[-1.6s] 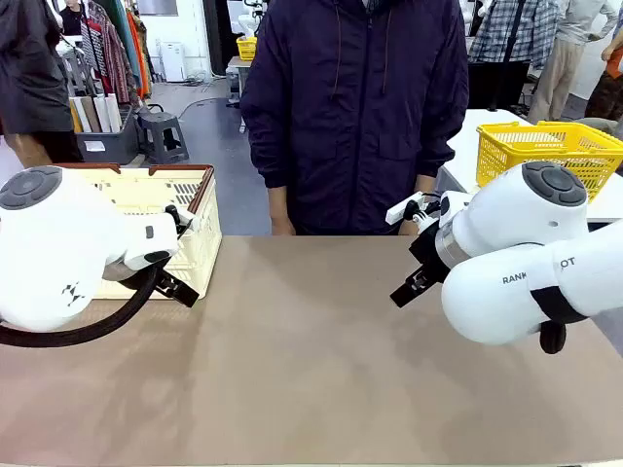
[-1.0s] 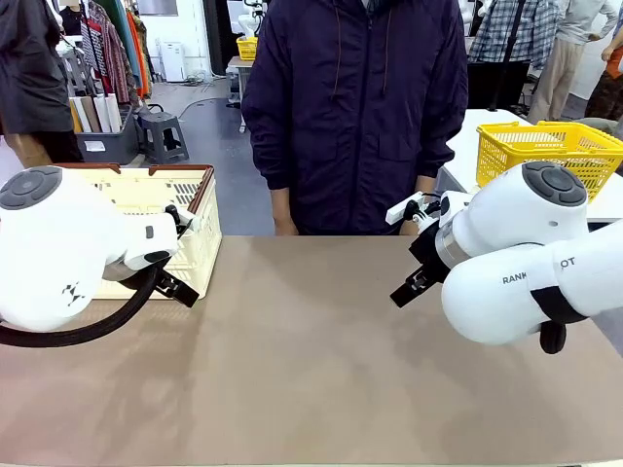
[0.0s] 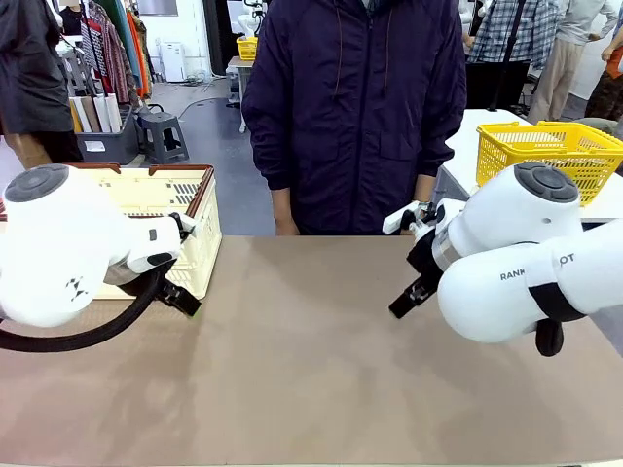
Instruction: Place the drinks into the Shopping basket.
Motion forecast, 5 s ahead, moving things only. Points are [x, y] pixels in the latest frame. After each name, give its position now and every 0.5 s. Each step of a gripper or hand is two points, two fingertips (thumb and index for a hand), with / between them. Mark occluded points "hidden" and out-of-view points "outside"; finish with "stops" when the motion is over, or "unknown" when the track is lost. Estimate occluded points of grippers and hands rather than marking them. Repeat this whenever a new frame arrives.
blue drink can: hidden hidden hidden hidden hidden [456, 157] [327, 223] [208, 310] [184, 329] stops
hand on the left: [299, 243]/[291, 255] [301, 243]/[293, 255] [303, 243]/[296, 256] [314, 236]/[308, 249] [359, 200]/[360, 214] [369, 194]/[365, 207] [325, 231]/[300, 242] [230, 323]/[192, 321] [258, 292]/[234, 299] [270, 250]/[259, 263] [250, 242]/[244, 254]
hand on the right: [400, 238]/[407, 250] [448, 210]/[457, 217] [495, 182]/[508, 185] [529, 155]/[545, 153] [507, 131]/[531, 124] [464, 142]/[488, 137] [391, 204]/[403, 211] [401, 233]/[408, 239] [390, 236]/[398, 243] [367, 238]/[376, 249] [358, 238]/[367, 250]
robot's left gripper: [202, 342]/[171, 324] [188, 320]/[158, 332] outside outside outside outside outside outside outside outside [140, 329]/[91, 348]
robot's right gripper: [441, 311]/[409, 334] [463, 318]/[430, 308] outside outside outside stops

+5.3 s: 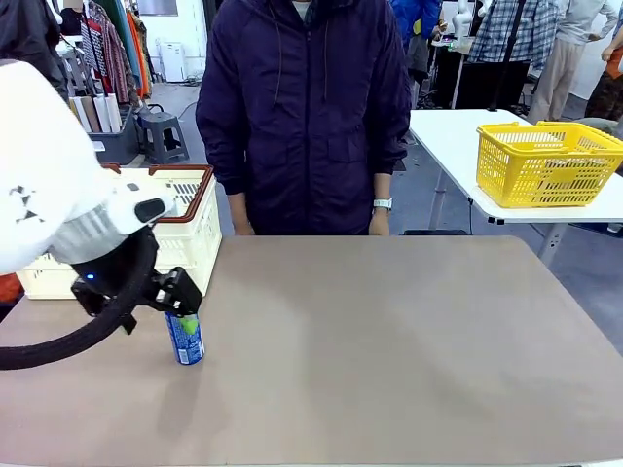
blue drink can: [184, 329] [184, 329] [184, 329] [184, 329] [184, 329] [185, 328] [186, 325] [95, 261] hidden hidden [31, 175]
blue drink can: hidden hidden hidden [552, 119] [443, 165] [331, 205] [255, 268] [260, 299] stops
hand on the left: [255, 241]/[249, 254] [263, 241]/[257, 255] [289, 237]/[282, 250] [315, 233]/[307, 245] [388, 177]/[388, 191] [334, 195]/[324, 220] [274, 267]/[239, 275] [276, 300]/[242, 317] [283, 295]/[238, 312] [286, 293]/[238, 311] [287, 280]/[243, 294]
hand on the right: [370, 238]/[378, 249] [447, 186]/[458, 186] [490, 154]/[503, 147] [533, 123]/[548, 109] [443, 137]/[467, 146] [370, 200]/[377, 212] [402, 235]/[409, 243] [395, 234]/[402, 243] [397, 234]/[404, 243] [388, 234]/[395, 243] [387, 235]/[394, 243]
robot's left gripper: [189, 348]/[136, 351] [185, 346]/[132, 350] [212, 329]/[162, 340] [220, 348]/[172, 357] [214, 350]/[166, 357] [208, 357]/[178, 361] [209, 354]/[179, 358] [116, 286]/[82, 289] outside outside [52, 203]/[28, 207]

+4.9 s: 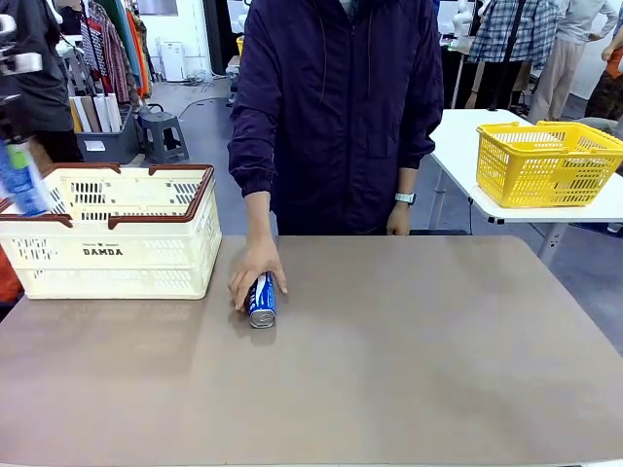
blue drink can: [19, 178] [80, 161] [100, 203] [103, 223] hidden hidden hidden hidden hidden hidden hidden
green soda can: hidden hidden hidden hidden hidden hidden hidden hidden [453, 151] [404, 157] [373, 159]
hand on the left: [285, 292]/[238, 309] [293, 231]/[263, 233] [264, 237]/[250, 247] [255, 241]/[248, 254] [256, 243]/[250, 255] [268, 241]/[261, 254] [286, 239]/[278, 252] [300, 237]/[292, 249] [315, 235]/[305, 246] [307, 236]/[298, 248] [286, 238]/[278, 251]
hand on the right: [388, 234]/[395, 243] [384, 235]/[391, 244] [370, 235]/[378, 245] [370, 235]/[377, 245] [419, 199]/[429, 203] [503, 165]/[516, 165] [540, 155]/[557, 155] [499, 152]/[522, 153] [458, 149]/[486, 151] [389, 153]/[403, 166] [356, 155]/[360, 177]
robot's left gripper: [28, 213]/[1, 216] [104, 200]/[84, 202] [131, 249]/[112, 250] [134, 276]/[114, 275] [131, 272]/[107, 272] [125, 248]/[91, 249] [65, 176]/[30, 187] outside outside outside outside

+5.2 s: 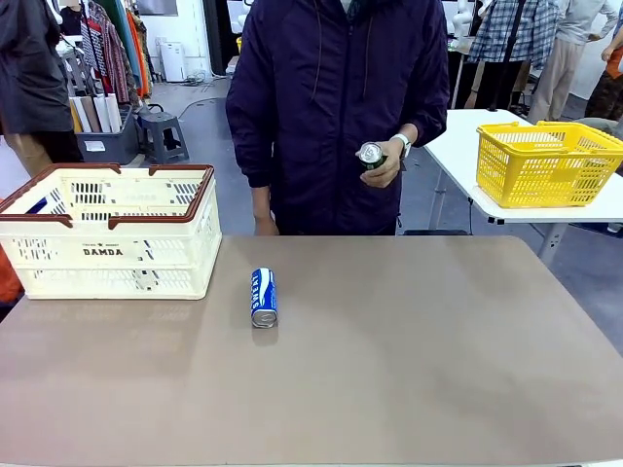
green soda can: [374, 159] [387, 186] [416, 286] [419, 316] [422, 345] [423, 357] stops
hand on the left: [278, 238]/[271, 252] [285, 239]/[278, 252] [282, 234]/[275, 245] [283, 234]/[275, 242] [284, 233]/[275, 238] [284, 233]/[276, 236] [283, 233]/[274, 238] [274, 234]/[267, 243] outside outside outside
hand on the right: [357, 154]/[362, 177] [383, 173]/[384, 204] [408, 272]/[407, 302] [405, 301]/[412, 339] [401, 330]/[417, 376] [399, 341]/[419, 391] [386, 311]/[410, 352] [362, 205]/[364, 213] [365, 217]/[369, 225] [368, 229]/[373, 238] [379, 228]/[384, 239]
robot's left gripper: outside [70, 208]/[51, 242] [236, 278]/[196, 287] [245, 293]/[207, 297] [253, 287]/[212, 286] [117, 283]/[69, 295] [190, 281]/[144, 287] [273, 294]/[229, 293] [227, 280]/[181, 280] [277, 322]/[233, 320] [292, 344]/[251, 341]

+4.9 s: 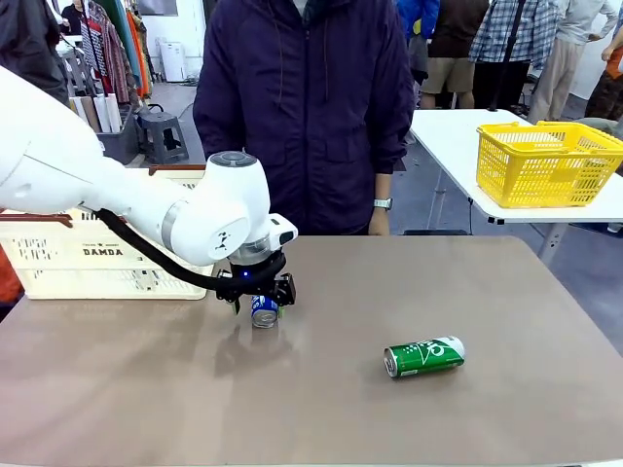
blue drink can: [264, 298] [262, 298] [261, 296] [259, 280] [202, 251] [56, 270] [56, 258] [63, 225] [70, 191] [79, 188] [90, 205]
green soda can: hidden hidden hidden hidden hidden hidden [584, 86] [483, 104] [382, 123] [345, 130] [352, 130]
hand on the left: outside outside [297, 241]/[290, 253] [303, 240]/[295, 252] [311, 240]/[303, 253] [305, 240]/[297, 253] [309, 239]/[301, 252] [301, 236]/[294, 247] [294, 234]/[287, 242] stops
hand on the right: [370, 238]/[377, 248] [416, 189]/[414, 203] [468, 151]/[462, 166] [544, 160]/[554, 162] [569, 170]/[586, 172] [565, 166]/[582, 166] [582, 87]/[597, 78] [482, 96]/[485, 99] [383, 104]/[374, 121] [347, 108]/[334, 129] [354, 109]/[341, 128]
robot's left gripper: [290, 345]/[249, 342] [292, 334]/[252, 331] [288, 339]/[262, 337] [289, 335]/[265, 334] [231, 286]/[204, 285] [87, 302]/[53, 309] [92, 298]/[58, 304] [92, 213]/[65, 220] [107, 223]/[83, 228] [109, 220]/[85, 225] [126, 236]/[104, 241]

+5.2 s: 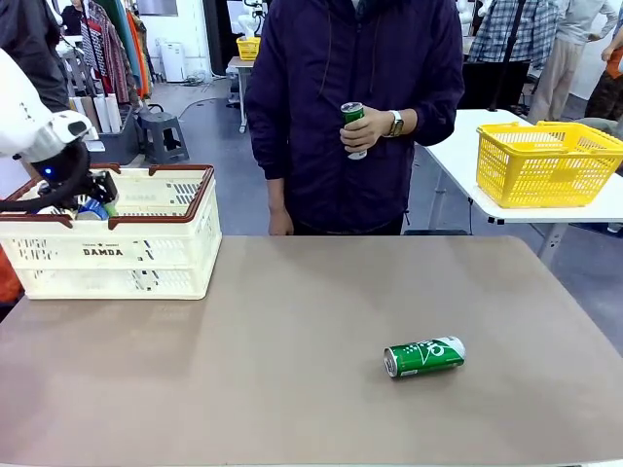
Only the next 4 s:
blue drink can: [94, 211] [90, 225] [116, 276] [127, 278] stops
green soda can: [354, 130] [353, 135] [355, 141] [356, 144] [356, 146] [355, 150] [354, 153] [352, 155] [351, 157]
hand on the right: [356, 109]/[345, 127] [354, 113]/[344, 130] [355, 118]/[346, 138] [356, 121]/[348, 143] [356, 123]/[347, 145] [354, 126]/[347, 150] [353, 128]/[346, 155] [352, 131]/[345, 158] [351, 134]/[344, 161]
robot's left gripper: [128, 254]/[106, 259] [129, 273]/[108, 277] [134, 266]/[101, 272] [133, 243]/[98, 253] [101, 136]/[85, 173] outside outside outside outside

